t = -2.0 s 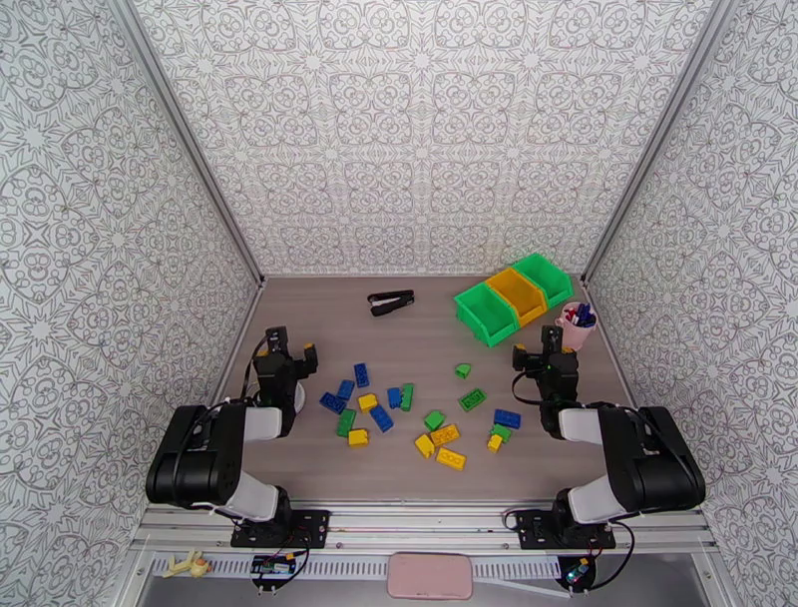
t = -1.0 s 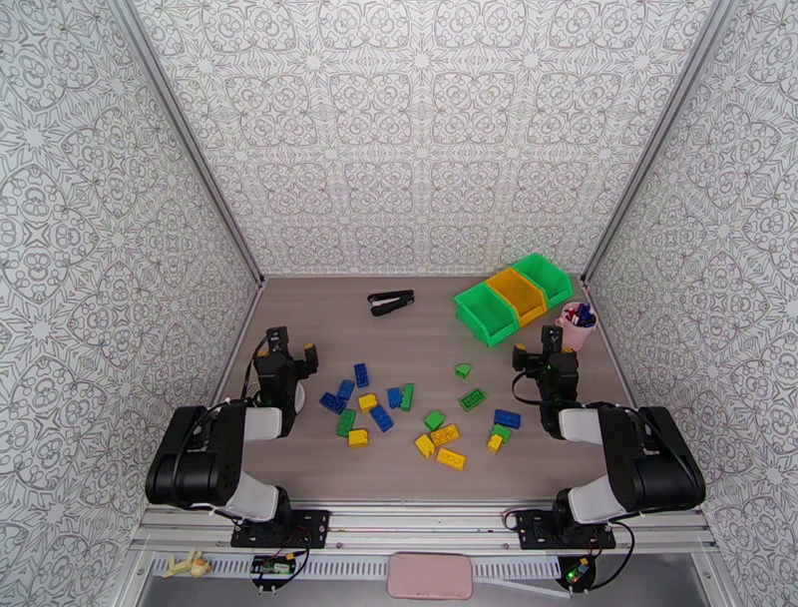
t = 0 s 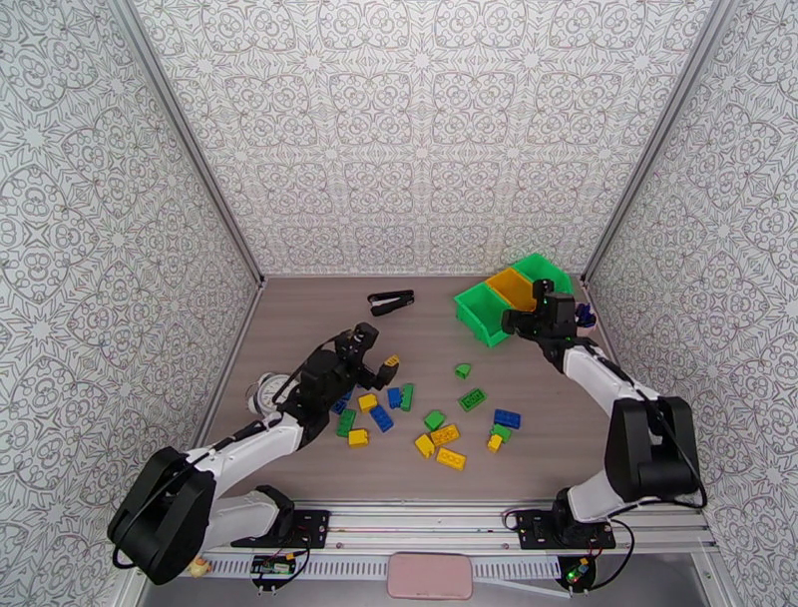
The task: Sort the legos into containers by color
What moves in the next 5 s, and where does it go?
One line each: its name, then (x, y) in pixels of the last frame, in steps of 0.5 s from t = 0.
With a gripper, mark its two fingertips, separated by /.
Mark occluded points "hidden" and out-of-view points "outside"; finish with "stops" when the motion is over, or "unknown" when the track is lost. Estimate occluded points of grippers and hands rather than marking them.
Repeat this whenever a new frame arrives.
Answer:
joined green and yellow bins: (514, 299) (514, 299) (514, 299) (509, 302) (478, 310) (458, 324) (451, 326) stops
left gripper: (354, 338)/(395, 358) (384, 353)/(419, 377) (384, 353)/(419, 377) (384, 352)/(419, 376) (374, 353)/(412, 374) (368, 349)/(405, 372) (372, 355)/(408, 380) (382, 364)/(413, 391) (391, 372)/(418, 403) (397, 377)/(421, 410) (397, 377)/(422, 409)
right gripper: (506, 317)/(545, 314) (495, 303)/(519, 291) (499, 307)/(511, 300) (495, 307)/(503, 303) (461, 319)/(468, 317) (431, 334)/(439, 333) (426, 341)/(434, 339) (436, 353)/(448, 348) (446, 366)/(463, 358) (454, 374)/(471, 365) (456, 369)/(468, 360)

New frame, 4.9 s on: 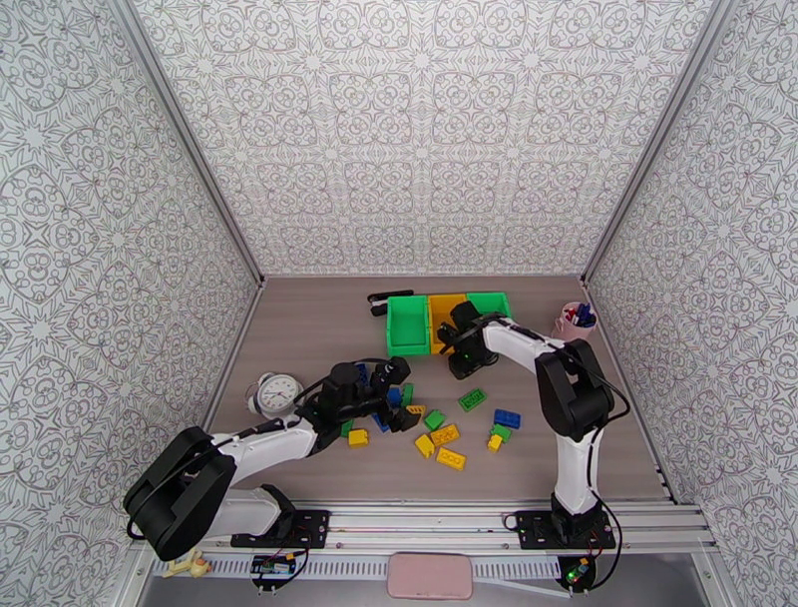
blue lego brick: (362, 375) (362, 375) hidden hidden hidden (362, 375) (362, 375) (362, 374) hidden hidden (408, 316)
left gripper: (397, 377)/(421, 410) (397, 375)/(423, 407) (388, 364)/(419, 392) (376, 352)/(411, 376) (352, 347)/(389, 358) (342, 356)/(376, 357) (347, 371)/(376, 370) (351, 376)/(372, 373) (365, 355)/(383, 353) (386, 319)/(404, 319) (394, 310)/(416, 310)
right gripper: (456, 373)/(469, 365) (454, 352)/(466, 343) (442, 328)/(456, 320) (435, 320)/(453, 310) (428, 331)/(451, 311) (422, 342)/(447, 316) (421, 346)/(446, 319) (423, 345)/(448, 319) (427, 346)/(452, 320) (432, 348)/(458, 322) (438, 343)/(466, 318)

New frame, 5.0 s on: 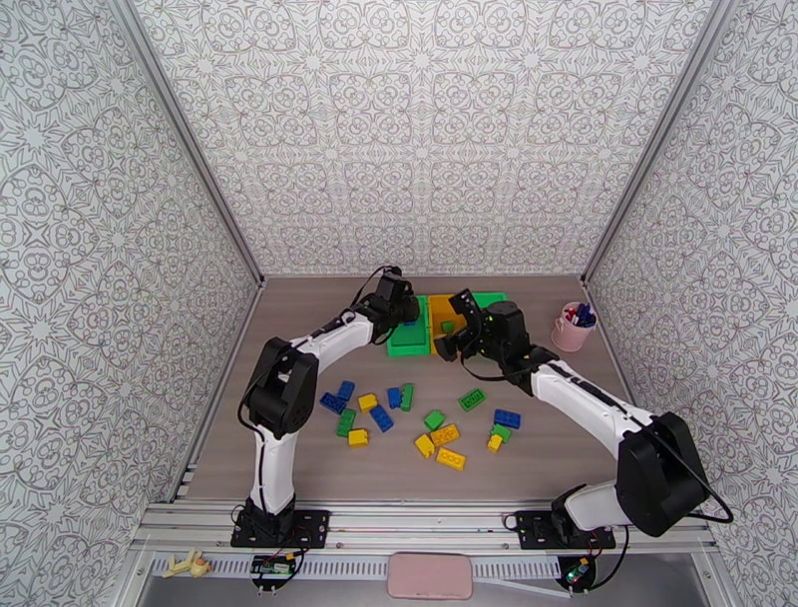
left gripper: (394, 310)/(416, 310) (379, 308)/(417, 309) (380, 329)/(418, 344) (404, 373)/(431, 408) (420, 385)/(436, 440) (423, 386)/(436, 445) (421, 379)/(438, 435) (418, 370)/(441, 424) (416, 361)/(443, 412) (402, 358)/(434, 395) (382, 355)/(420, 372)
right gripper: (438, 343)/(466, 318) (453, 336)/(488, 322) (472, 362)/(508, 354) (480, 410)/(513, 412) (481, 434)/(510, 442) (485, 439)/(505, 446) (485, 410)/(502, 415) (484, 372)/(500, 376) (483, 335)/(498, 337) (477, 327)/(497, 322) (469, 328)/(497, 312)

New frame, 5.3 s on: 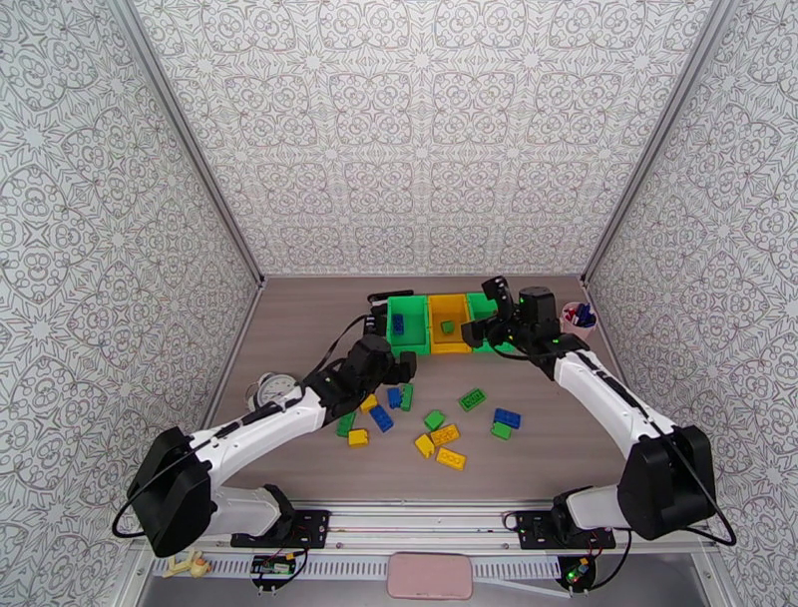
small yellow lego brick: (368, 402) (368, 402) (368, 402) (368, 402) (368, 401) hidden hidden hidden (480, 306) hidden (494, 326)
left gripper: (370, 353)/(411, 358) (357, 383)/(392, 385) (357, 401)/(385, 396) (358, 403)/(380, 399) (364, 389)/(383, 387) (390, 350)/(409, 351) (428, 320)/(447, 323) (455, 312)/(473, 317) (471, 305)/(493, 311) (459, 305)/(490, 315) (431, 317)/(466, 339)
right gripper: (465, 329)/(497, 306) (440, 358)/(465, 326) (439, 360)/(464, 330) (439, 360)/(464, 330) (441, 360)/(466, 330) (453, 357)/(483, 328) (470, 350)/(506, 326) (478, 349)/(517, 329) (485, 348)/(527, 331) (486, 350)/(529, 333) (486, 357)/(526, 338)

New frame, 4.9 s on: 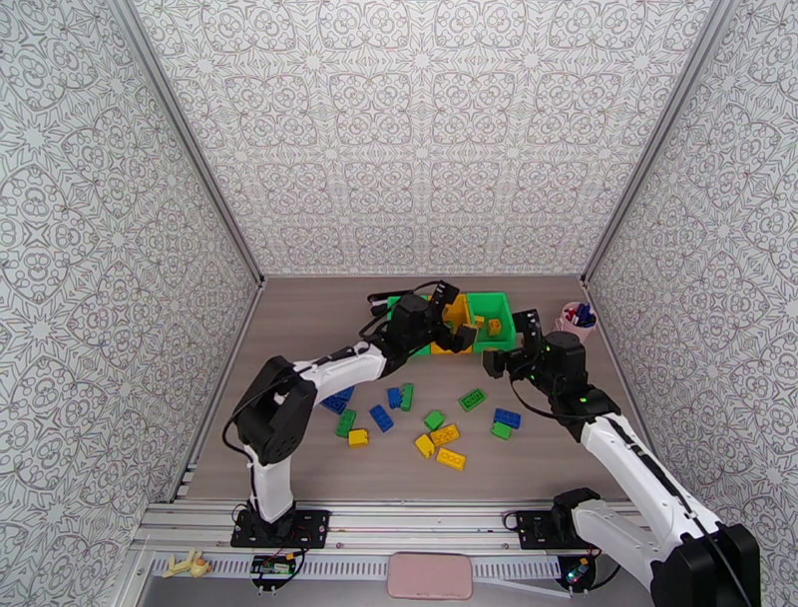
long green lego brick: (471, 400) (471, 400) hidden hidden hidden hidden hidden (454, 326) (453, 331) hidden hidden
left gripper: (440, 310)/(475, 329) (413, 341)/(444, 372) (406, 355)/(435, 391) (406, 360)/(432, 397) (405, 364)/(430, 404) (403, 365)/(428, 404) (399, 362)/(425, 401) (396, 360)/(423, 398) (369, 350)/(402, 373) (349, 360)/(382, 370) (339, 380)/(369, 387)
right gripper: (486, 353)/(527, 336) (474, 379)/(508, 360) (465, 394)/(492, 377) (464, 398)/(485, 383) (462, 401)/(479, 389) (456, 383)/(473, 372) (447, 352)/(468, 341) (438, 320)/(462, 310) (437, 316)/(465, 296) (429, 338)/(453, 310) (420, 358)/(440, 328)

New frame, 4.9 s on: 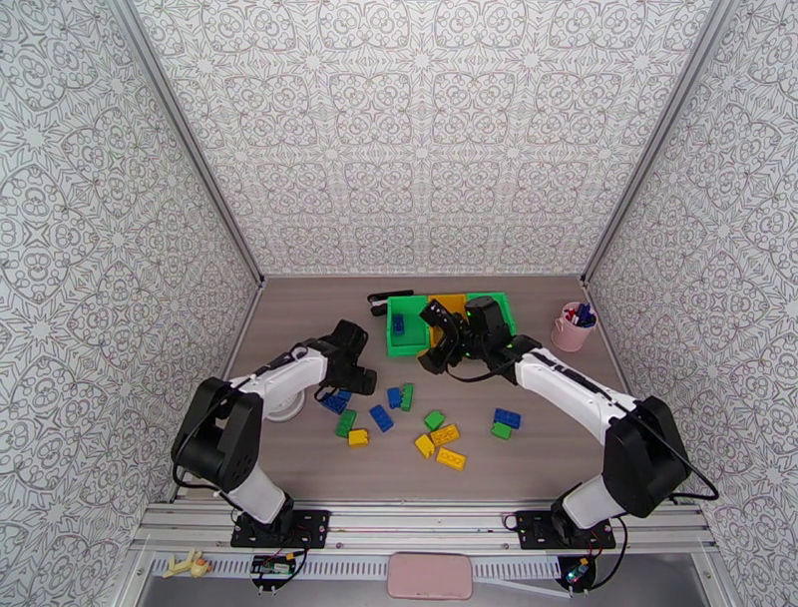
blue lego brick: (345, 390) (345, 390) (360, 364) (374, 339) (397, 310) (408, 307) hidden (413, 323) stops
left gripper: (339, 378)/(370, 386) (337, 387)/(362, 393) (351, 363)/(372, 369) (366, 339)/(382, 345) (388, 312)/(405, 317) (399, 308)/(416, 314) (389, 306)/(423, 314) (411, 336)/(446, 357) (415, 370)/(445, 416) (413, 385)/(442, 441) (410, 387)/(439, 443)
right gripper: (420, 357)/(440, 327) (421, 361)/(440, 330) (421, 358)/(442, 327) (420, 354)/(444, 324) (424, 346)/(450, 317) (431, 346)/(458, 318) (451, 338)/(485, 318) (476, 347)/(516, 338) (486, 393)/(520, 388) (489, 412)/(520, 410) (494, 416)/(516, 416)

